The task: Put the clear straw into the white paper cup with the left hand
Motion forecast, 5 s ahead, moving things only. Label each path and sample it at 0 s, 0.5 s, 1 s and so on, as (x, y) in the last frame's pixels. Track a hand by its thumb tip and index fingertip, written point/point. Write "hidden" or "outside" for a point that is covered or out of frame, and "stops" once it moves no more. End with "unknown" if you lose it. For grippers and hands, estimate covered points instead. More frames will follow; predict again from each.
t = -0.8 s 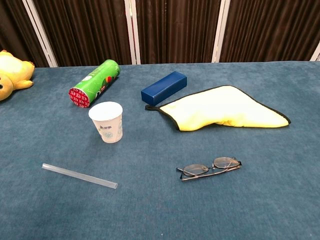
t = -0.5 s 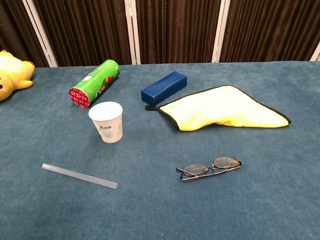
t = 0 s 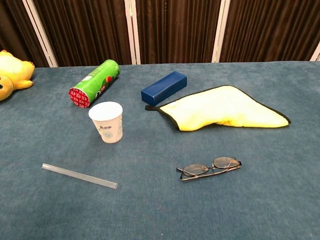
clear plastic straw: (80, 175) (80, 175) (80, 175) (80, 175) (80, 175) (79, 177) (80, 176) (79, 176) (77, 147) (90, 93) (119, 76)
left robot hand: outside (0, 157)/(11, 145) (31, 167)/(40, 154) (68, 179)/(75, 168) (80, 183)/(86, 174) (81, 184)/(84, 177) (82, 182)/(87, 174) (82, 182)/(87, 175) (81, 151)/(85, 145) (94, 97)/(97, 90) (123, 78)/(124, 72)

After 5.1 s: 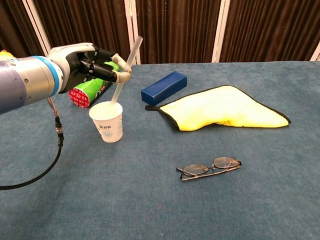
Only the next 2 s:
clear plastic straw: (125, 74) (118, 84) (120, 98) (122, 106) (122, 106)
left robot hand: (129, 76)/(130, 71) (122, 84)/(123, 79) (120, 89)/(122, 81) (103, 90)/(109, 75) (80, 88)/(90, 65)

